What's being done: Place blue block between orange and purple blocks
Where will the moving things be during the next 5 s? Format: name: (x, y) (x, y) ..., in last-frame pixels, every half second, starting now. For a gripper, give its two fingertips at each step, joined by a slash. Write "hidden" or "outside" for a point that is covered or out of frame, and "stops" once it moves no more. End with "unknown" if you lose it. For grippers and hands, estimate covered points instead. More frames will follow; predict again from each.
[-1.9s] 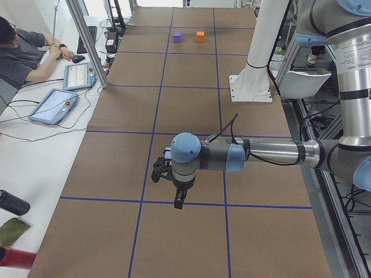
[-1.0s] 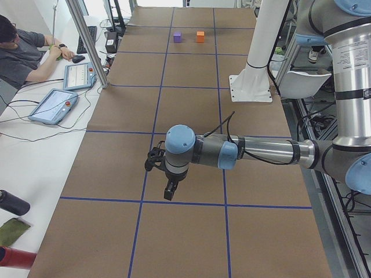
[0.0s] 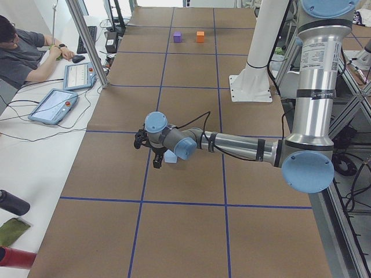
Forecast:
light blue block: (171, 155) (171, 155) (171, 153) (171, 151) (176, 128) (181, 105) (186, 82) (189, 81) stops
left gripper: (157, 167)/(159, 161) (164, 162)/(165, 155) (168, 158)/(169, 152) (171, 156)/(172, 149) (177, 133)/(178, 127) (183, 110)/(183, 104) (188, 87)/(188, 82) (191, 86)/(191, 81) (188, 83)/(189, 78) (175, 106)/(177, 103) (159, 135)/(162, 134)

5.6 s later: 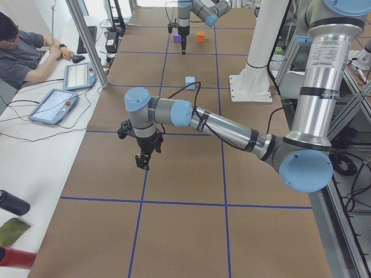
light blue block: (190, 83) (190, 83) (190, 83) (189, 81) (188, 78) (182, 60) (183, 45) (185, 31) (187, 32) (189, 34) (188, 36)
left gripper: (141, 167)/(146, 169) (143, 187)/(149, 186) (146, 206)/(151, 204) (148, 216)/(153, 213) (149, 218)/(155, 216) (159, 217)/(162, 212) (161, 216)/(163, 210) stops
right gripper: (183, 54)/(184, 51) (186, 68)/(187, 64) (189, 81)/(190, 77) (190, 86)/(191, 81) (189, 83)/(190, 78) (183, 65)/(184, 60) (184, 49)/(184, 45) (185, 35)/(185, 31) (187, 35)/(187, 32) (189, 37)/(189, 34) (189, 39)/(189, 35)

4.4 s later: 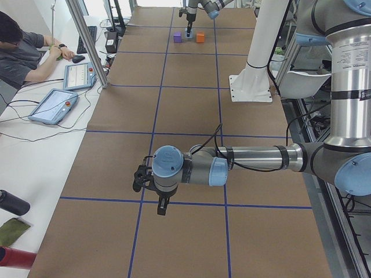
right gripper: (188, 37)/(189, 33) (189, 38)/(189, 35) (189, 36)/(189, 32) (188, 25)/(189, 22) (187, 15)/(188, 12) (189, 10)/(190, 7) (192, 7)/(192, 5) stops

